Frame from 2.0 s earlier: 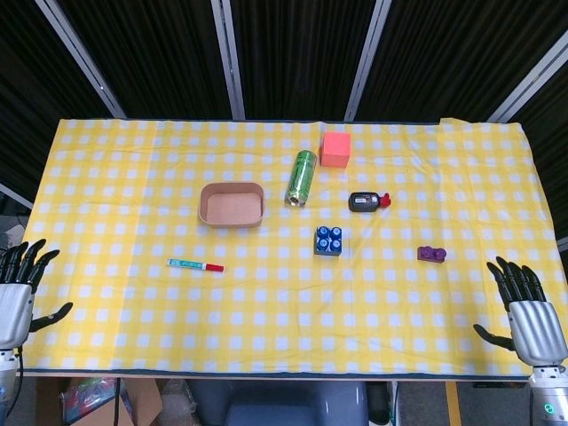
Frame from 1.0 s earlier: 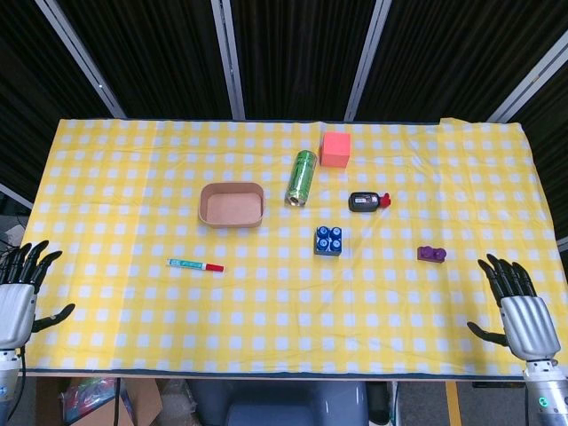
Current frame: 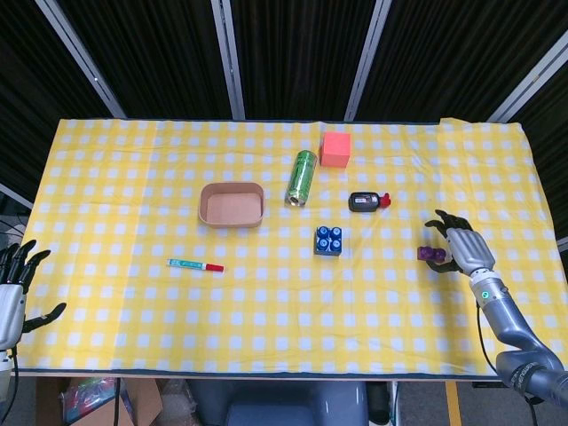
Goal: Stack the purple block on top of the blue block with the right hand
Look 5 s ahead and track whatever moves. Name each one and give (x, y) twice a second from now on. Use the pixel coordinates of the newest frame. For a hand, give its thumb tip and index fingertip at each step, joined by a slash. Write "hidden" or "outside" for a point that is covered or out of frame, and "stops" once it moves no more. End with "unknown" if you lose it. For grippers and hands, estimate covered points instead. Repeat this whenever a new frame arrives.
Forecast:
purple block: (431, 254) (431, 254) (431, 254) (431, 254) (431, 254) (432, 258) (432, 259) (432, 259) (428, 257) (413, 252) (377, 248)
right hand: (427, 261)/(424, 225) (424, 264)/(422, 233) (424, 265)/(422, 238) (429, 266)/(427, 242) (430, 266)/(428, 244) (430, 266)/(428, 248) (430, 266)/(427, 250) (430, 266)/(429, 251) (428, 263)/(426, 250) (413, 258)/(411, 245) (376, 255)/(373, 241)

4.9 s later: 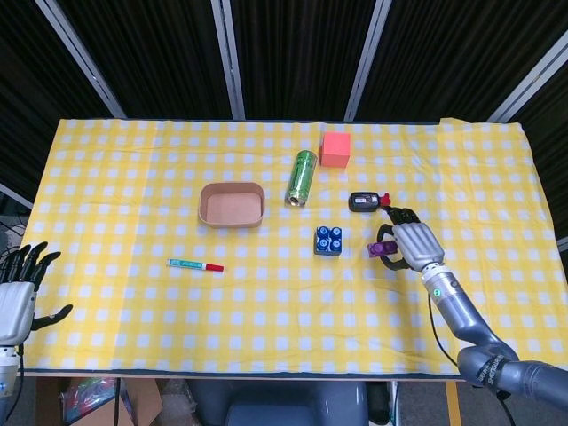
purple block: (382, 248) (354, 244) (331, 244) (325, 243) (331, 242) stops
left hand: (72, 305)/(60, 253) (70, 302)/(58, 249) (66, 300)/(52, 248) (64, 300)/(49, 248) stops
right hand: (382, 256)/(379, 241) (352, 252)/(350, 237) (331, 253)/(329, 236) (324, 252)/(322, 235) (331, 251)/(328, 234) stops

